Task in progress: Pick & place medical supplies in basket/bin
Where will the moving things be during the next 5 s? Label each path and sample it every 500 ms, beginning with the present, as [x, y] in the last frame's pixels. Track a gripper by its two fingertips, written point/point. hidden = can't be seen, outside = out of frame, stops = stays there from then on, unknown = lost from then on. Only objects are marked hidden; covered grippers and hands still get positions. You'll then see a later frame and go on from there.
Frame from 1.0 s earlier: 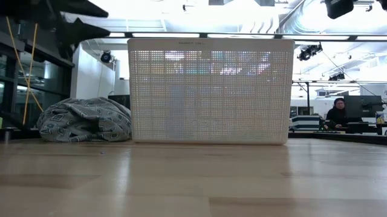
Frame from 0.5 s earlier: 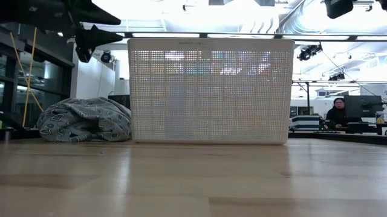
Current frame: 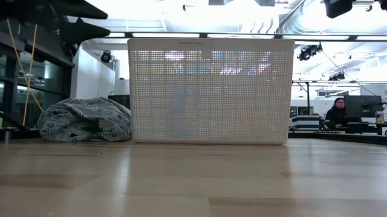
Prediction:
robot's left gripper: [112, 31]/[108, 12] [109, 34]/[105, 15] [104, 57]/[101, 40] [101, 72]/[98, 58] [99, 71]/[94, 55] [98, 75]/[92, 61] [97, 86]/[93, 76] [99, 80]/[96, 68] [98, 82]/[95, 69] [98, 82]/[95, 69] [97, 75]/[94, 61]
robot's right gripper: outside outside outside outside outside [336, 18]/[321, 27] [309, 38]/[300, 44] [305, 41]/[297, 47] stops

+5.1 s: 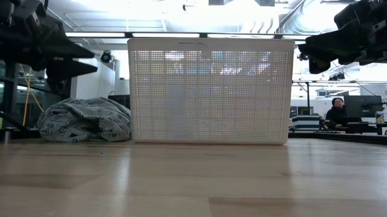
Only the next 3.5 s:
robot's left gripper: [97, 71]/[94, 55] [100, 58]/[99, 42] stops

